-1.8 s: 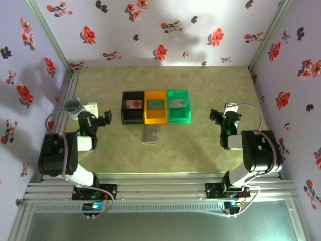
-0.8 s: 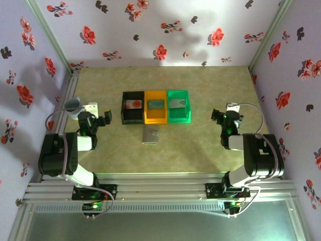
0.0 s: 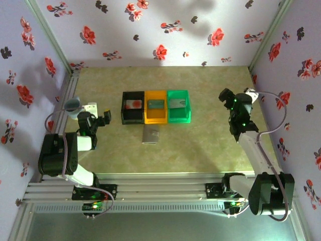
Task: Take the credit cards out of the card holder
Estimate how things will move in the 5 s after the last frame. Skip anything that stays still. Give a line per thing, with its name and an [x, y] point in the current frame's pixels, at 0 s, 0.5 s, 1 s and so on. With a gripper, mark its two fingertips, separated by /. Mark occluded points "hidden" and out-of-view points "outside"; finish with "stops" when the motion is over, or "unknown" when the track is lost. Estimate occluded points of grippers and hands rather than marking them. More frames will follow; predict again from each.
robot's left gripper: [89, 111]/[106, 110] [86, 110]/[104, 108] [88, 95]/[103, 87] [107, 120]/[121, 114] [107, 126]/[122, 119] [106, 133]/[120, 126] [106, 135]/[121, 128] [109, 139]/[123, 132] [114, 141]/[128, 134] [120, 142]/[134, 137] [126, 143]/[140, 139]
robot's right gripper: [228, 91]/[242, 103] [212, 100]/[227, 110] [185, 115]/[201, 118] [157, 130]/[172, 128] [148, 131]/[161, 130] [148, 132]/[158, 131] [152, 132]/[158, 131] [154, 132]/[157, 131] [156, 133]/[156, 133] [157, 137]/[157, 137] [156, 135]/[156, 135]

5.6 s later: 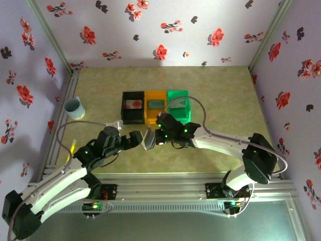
grey card holder: [149, 139] [150, 139] [151, 139] [153, 142] [155, 144] [158, 145] [162, 146] stops
robot's left gripper: [127, 139]/[141, 135] [129, 142]/[143, 137] [132, 143]/[146, 140] [135, 143]/[150, 140] [134, 142]/[149, 139] [135, 142]/[150, 139] [138, 143]/[152, 140] [141, 143]/[154, 141] [147, 144]/[158, 142] [151, 146]/[161, 143] [150, 149]/[162, 147]
robot's right gripper: [158, 135]/[158, 135] [162, 139]/[162, 139] [159, 139]/[159, 139] [156, 137]/[156, 137] [169, 142]/[169, 142] [184, 143]/[184, 143] [183, 133]/[188, 134] [171, 139]/[172, 139] [174, 146]/[174, 146] stops

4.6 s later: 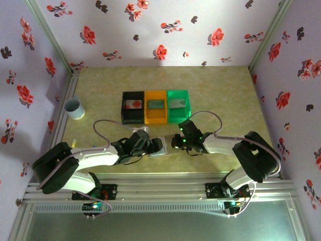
robot's left gripper: [151, 147]/[161, 144] [151, 149]/[162, 147] [151, 149]/[163, 147] [153, 148]/[165, 147] [158, 146]/[169, 144] [158, 146]/[170, 144] [150, 146]/[163, 145] [145, 148]/[158, 147] [140, 150]/[154, 149] [138, 152]/[151, 151] [138, 152]/[151, 151]
robot's right gripper: [173, 143]/[173, 143] [173, 144]/[173, 144] [174, 144]/[174, 144] [174, 144]/[174, 144] [174, 144]/[174, 144] [178, 140]/[180, 141] [177, 138]/[180, 139] [170, 142]/[173, 143] [165, 143]/[168, 143] [164, 144]/[167, 145] [162, 143]/[165, 144]

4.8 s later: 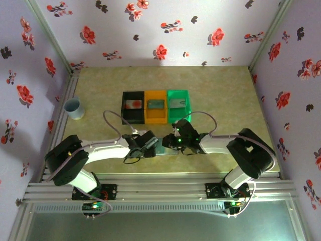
teal credit card: [160, 146] [160, 146] [160, 146] [160, 145] [159, 145] [160, 146] [161, 146] [165, 145] [166, 146] [168, 145] [170, 143]
robot's right gripper: [163, 143]/[165, 144] [162, 143]/[164, 144] [162, 143]/[165, 144] [162, 144]/[163, 144] [163, 143]/[163, 143] [164, 144]/[164, 144] [167, 144]/[167, 144] [170, 143]/[170, 143] [171, 144]/[171, 144] [173, 142]/[173, 142] [175, 141]/[175, 141]

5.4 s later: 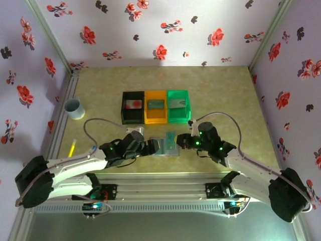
teal credit card: [171, 141] [168, 141] [166, 140] [166, 140] [166, 141] [166, 141] [162, 148] [157, 155] [155, 160] [155, 163] [157, 160]
robot's left gripper: [145, 147]/[157, 145] [156, 145]/[166, 143] [161, 143]/[167, 142] [163, 143]/[167, 142] [164, 143]/[166, 142] [165, 143]/[165, 143] [158, 142]/[158, 142] [151, 155]/[151, 155] [153, 160]/[153, 160] [154, 161]/[154, 161] [151, 157]/[156, 161]
robot's right gripper: [176, 139]/[176, 139] [173, 139]/[173, 139] [172, 138]/[172, 138] [172, 139]/[172, 139] [172, 139]/[172, 139] [172, 139]/[172, 139] [173, 145]/[178, 144] [169, 145]/[174, 143] [162, 156]/[164, 152] [161, 157]/[161, 155] [161, 156]/[161, 156]

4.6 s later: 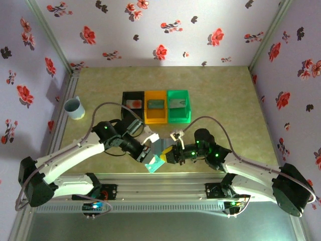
teal credit card: [155, 163] [157, 160] [163, 140] [163, 121] [160, 108] [159, 102] [157, 99] [156, 100] [155, 101] stops
robot's left gripper: [153, 161]/[153, 161] [149, 153]/[155, 158] [125, 130]/[139, 138] [108, 125]/[127, 129] [103, 124]/[123, 126] [102, 124]/[122, 125] [103, 124]/[123, 126] stops
robot's right gripper: [161, 157]/[161, 156] [162, 156]/[162, 156] [169, 139]/[169, 139] [168, 119]/[168, 119] [162, 104]/[162, 104] [161, 99]/[161, 99] [159, 97]/[159, 97] [158, 98]/[158, 98] [157, 97]/[158, 97] stops

